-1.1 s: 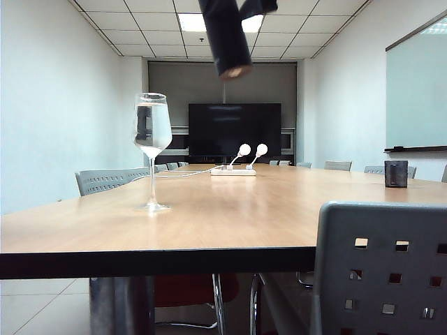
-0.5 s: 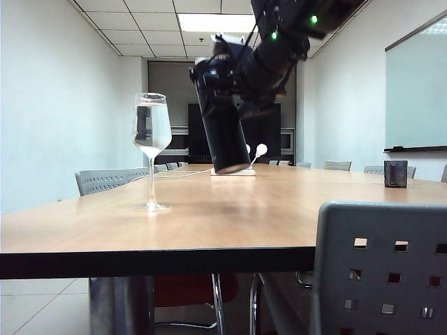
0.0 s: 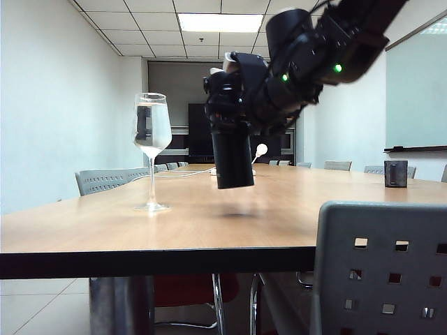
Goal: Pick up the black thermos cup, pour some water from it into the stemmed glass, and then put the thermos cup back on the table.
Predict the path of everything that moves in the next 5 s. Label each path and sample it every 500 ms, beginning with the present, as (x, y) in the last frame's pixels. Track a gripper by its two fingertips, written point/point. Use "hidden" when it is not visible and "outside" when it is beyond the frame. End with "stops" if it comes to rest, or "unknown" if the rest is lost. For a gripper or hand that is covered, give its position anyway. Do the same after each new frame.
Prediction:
black thermos cup: (229, 130) (238, 142) (246, 154) (267, 155) (272, 154) stops
robot's left gripper: outside outside outside (19, 0)/outside (19, 0)/outside (18, 3)/outside outside outside outside outside outside
robot's right gripper: (212, 128)/(240, 130) (221, 143)/(250, 144) (230, 154)/(259, 155) (258, 149)/(291, 151) (251, 156)/(283, 157) (244, 157)/(289, 159) (253, 162)/(299, 163) outside/(365, 0) outside outside (439, 75)/outside

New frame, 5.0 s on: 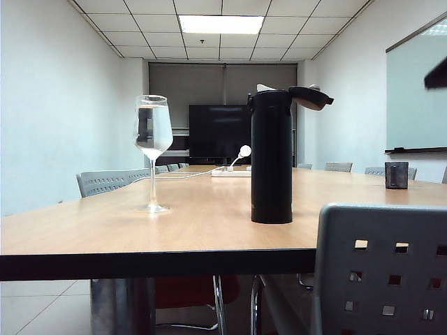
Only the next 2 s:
robot's left gripper: outside outside/(2, 125) outside outside outside
robot's right gripper: (439, 75)/outside outside outside outside outside

